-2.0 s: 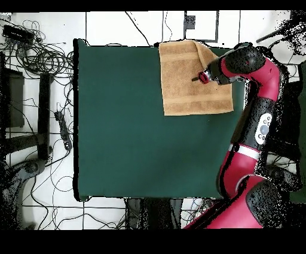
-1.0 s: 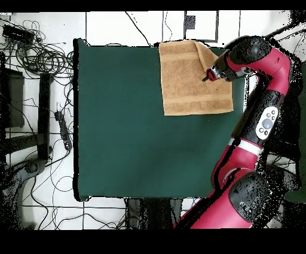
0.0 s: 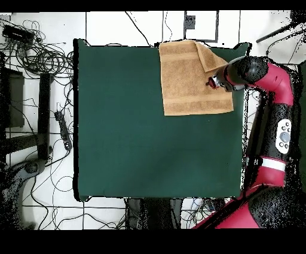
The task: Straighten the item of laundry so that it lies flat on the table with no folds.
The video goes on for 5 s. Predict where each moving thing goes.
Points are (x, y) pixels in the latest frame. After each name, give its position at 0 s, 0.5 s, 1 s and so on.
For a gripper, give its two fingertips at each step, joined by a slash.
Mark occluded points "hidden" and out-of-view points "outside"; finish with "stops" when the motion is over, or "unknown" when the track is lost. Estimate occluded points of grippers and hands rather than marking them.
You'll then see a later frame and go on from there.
gripper: (208, 84)/(216, 80) (206, 86)/(214, 83) (202, 98)/(210, 95) (202, 108)/(210, 104) (203, 98)/(212, 95) (197, 80)/(206, 78) (199, 75)/(207, 74) (200, 74)/(208, 73) (200, 72)/(209, 71) (201, 70)/(209, 70) (201, 68)/(210, 69)

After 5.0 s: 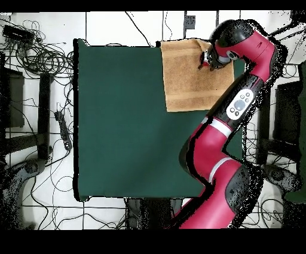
gripper: (201, 68)/(210, 69) (199, 66)/(208, 67) (197, 62)/(206, 63) (197, 61)/(206, 63) (195, 58)/(204, 60) (191, 54)/(199, 56) (191, 53)/(199, 54) (192, 53)/(201, 53) (202, 55)/(210, 53) (220, 62)/(227, 57) (226, 63)/(233, 57)

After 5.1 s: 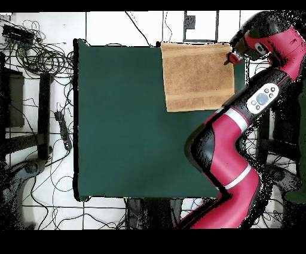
gripper: (227, 63)/(233, 57) (223, 69)/(229, 64) (218, 77)/(222, 73) (214, 67)/(218, 62) (209, 51)/(216, 45) (199, 46)/(207, 42) (195, 47)/(203, 43) (196, 47)/(203, 43) (205, 56)/(213, 53) (198, 64)/(206, 61) (194, 64)/(201, 61)

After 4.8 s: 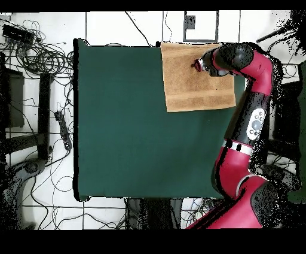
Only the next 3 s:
gripper: (193, 65)/(201, 62) (194, 64)/(202, 61) (195, 63)/(203, 60) (194, 62)/(203, 60) (195, 65)/(203, 62) (196, 74)/(204, 71) (197, 85)/(205, 82)

